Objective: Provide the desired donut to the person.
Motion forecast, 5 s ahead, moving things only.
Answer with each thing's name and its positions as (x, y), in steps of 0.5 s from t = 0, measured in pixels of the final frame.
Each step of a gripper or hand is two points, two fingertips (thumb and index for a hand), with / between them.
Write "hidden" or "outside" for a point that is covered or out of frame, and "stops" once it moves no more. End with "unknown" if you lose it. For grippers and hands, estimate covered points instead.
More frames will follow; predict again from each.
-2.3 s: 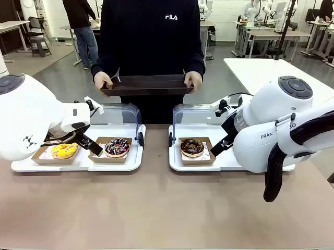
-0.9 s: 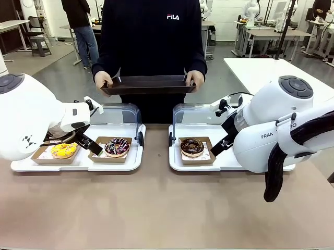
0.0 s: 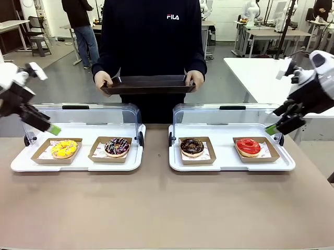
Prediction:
black serving tray: (149, 85) (149, 85) (148, 85) (146, 86) (150, 85) (154, 85) (157, 86) (163, 86) (167, 86) (172, 86) (166, 87)
hand on the left: (112, 86)/(107, 94) (112, 86)/(107, 95) (111, 86)/(107, 95) (109, 87)/(105, 96) (113, 87)/(109, 96) (116, 87)/(112, 95) (117, 86)/(113, 96) (76, 89)/(55, 94) (74, 91)/(52, 99) (72, 94)/(50, 103) (72, 95)/(51, 103)
hand on the right: (188, 84)/(193, 92) (188, 85)/(193, 92) (187, 85)/(192, 92) (185, 86)/(190, 93) (188, 85)/(194, 92) (194, 85)/(198, 91) (198, 84)/(202, 91) (202, 85)/(208, 90) (206, 85)/(212, 90) (210, 84)/(216, 90) (205, 85)/(210, 90)
robot's left gripper: (63, 134)/(51, 122) (32, 132)/(26, 119) (22, 125)/(16, 112) (16, 118)/(9, 104) (13, 114)/(6, 100) stops
robot's right gripper: (274, 115)/(266, 132) (280, 107)/(275, 124) (280, 103)/(276, 119) (285, 96)/(280, 113) stops

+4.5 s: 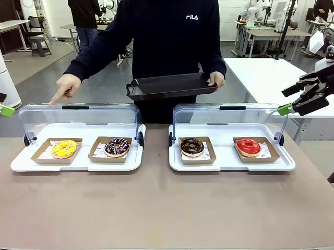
yellow donut in cardboard box: (58, 151) (58, 151) (58, 151) (58, 151) (58, 151) (58, 151) (58, 151) (58, 151) (57, 150) (57, 148) (53, 142)
black serving tray: (172, 86) (166, 87) (161, 87) stops
hand on the right: (210, 84)/(216, 90) (205, 85)/(210, 90) (200, 85)/(206, 90) stops
robot's left gripper: (13, 114)/(6, 100) (13, 114)/(6, 100) (24, 129)/(21, 110) (33, 161)/(38, 140) (31, 169)/(38, 148) (32, 164)/(38, 143) (37, 166)/(42, 147) (36, 164)/(40, 151) (37, 164)/(38, 161) (37, 161)/(37, 161) (34, 156)/(34, 156)

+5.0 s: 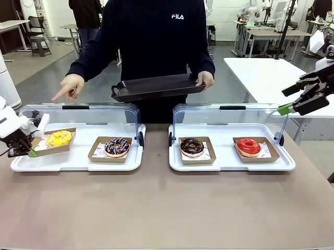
yellow donut in cardboard box: (53, 142) (30, 131) (14, 126) (1, 121) (2, 121) (2, 121) (2, 121) (2, 121) (15, 95) (67, 74) (103, 75)
black serving tray: (159, 87) (156, 87) (154, 87) (153, 87) (152, 88) (153, 92) (156, 97) (154, 97) (153, 96) stops
hand on the left: (74, 96)/(52, 100) (117, 85)/(110, 93) (115, 87)/(108, 93) (113, 88)/(107, 93) (110, 87)/(104, 93) (106, 91)/(99, 96) (106, 96)/(99, 99) (104, 93)/(99, 99) (101, 91)/(98, 98) (101, 88)/(96, 96) (101, 86)/(95, 96)
hand on the right: (198, 84)/(204, 90) (196, 85)/(201, 91) (195, 81)/(201, 89) (195, 78)/(201, 87) (198, 81)/(203, 89) (203, 88)/(208, 94) (207, 93)/(212, 99) (206, 92)/(211, 99) (205, 91)/(210, 98) stops
robot's left gripper: (34, 156)/(34, 156) (10, 149)/(10, 149) outside outside outside outside outside outside outside (50, 72)/(50, 72) (96, 84)/(96, 84)

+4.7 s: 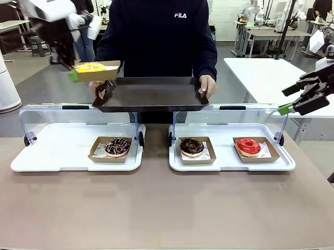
yellow donut in cardboard box: (95, 71) (108, 78) (120, 85) (130, 90) (129, 92) (128, 93) (128, 93) (128, 89) (128, 82) (135, 81) (136, 83)
black serving tray: (151, 95) (151, 95) (151, 95) (151, 95) (151, 95) (151, 95) (151, 96) (151, 91) (152, 85) (154, 83) (155, 86)
hand on the left: (101, 86)/(95, 96) (101, 87)/(95, 96) (100, 87)/(95, 96) (100, 87)/(95, 96) (100, 87)/(95, 96) (100, 87)/(95, 96) (100, 87)/(95, 96) (102, 85)/(97, 93) (108, 80)/(103, 87) (112, 78)/(107, 86) (113, 80)/(108, 87)
hand on the right: (203, 90)/(208, 97) (203, 90)/(208, 98) (203, 90)/(208, 98) (203, 91)/(208, 98) (203, 91)/(208, 98) (204, 91)/(208, 98) (204, 91)/(208, 98) (202, 86)/(206, 93) (199, 80)/(202, 90) (197, 77)/(202, 85) (196, 82)/(201, 89)
robot's left gripper: (73, 78)/(73, 77) (103, 86)/(103, 86) (112, 94)/(112, 94) (111, 96)/(111, 96) (108, 101)/(113, 90) (106, 98)/(112, 85) (103, 98)/(110, 85) (99, 95)/(107, 82) (100, 96)/(108, 83) (89, 92)/(95, 79) (36, 108)/(37, 94)

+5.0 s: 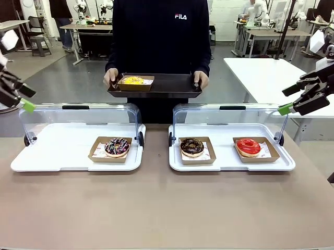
yellow donut in cardboard box: (136, 83) (135, 83) (134, 83) (132, 83) (129, 82) (126, 81) (123, 80) (115, 79) (116, 79) (121, 78) (123, 77)
black serving tray: (155, 86) (154, 86) (153, 86) (150, 85) (147, 84) (143, 84) (139, 83) (132, 83) (133, 82) (137, 81) (140, 81)
hand on the left: (113, 80)/(108, 87) (112, 80)/(107, 87) (111, 79)/(107, 87) (109, 80)/(104, 87) (106, 80)/(102, 86) (104, 80)/(99, 85) (101, 79)/(96, 84) (92, 78)/(88, 83) (94, 77)/(89, 82) (98, 77)/(94, 82) (101, 76)/(96, 81)
hand on the right: (196, 82)/(201, 89) (196, 83)/(200, 89) (195, 84)/(200, 89) (193, 82)/(197, 88) (191, 80)/(194, 87) (189, 77)/(190, 87) (192, 87)/(195, 102) (194, 91)/(197, 106) stops
robot's left gripper: (36, 108)/(37, 94) (20, 118)/(21, 102) (14, 118)/(15, 100) (13, 114)/(13, 95) stops

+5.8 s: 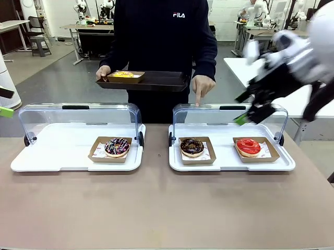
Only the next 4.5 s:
chocolate donut in cardboard box: (197, 151) (197, 151) (197, 151) (197, 151) (197, 151) (196, 150) (196, 150) (195, 148) (199, 149) (219, 144)
robot's right gripper: (240, 101)/(239, 122) (209, 133)/(210, 155) (209, 134)/(210, 156) (208, 141)/(210, 161) (209, 147)/(213, 165) (207, 153)/(210, 162) (209, 156)/(209, 159) (207, 159)/(208, 159) (212, 159)/(212, 159) (236, 159)/(236, 159)

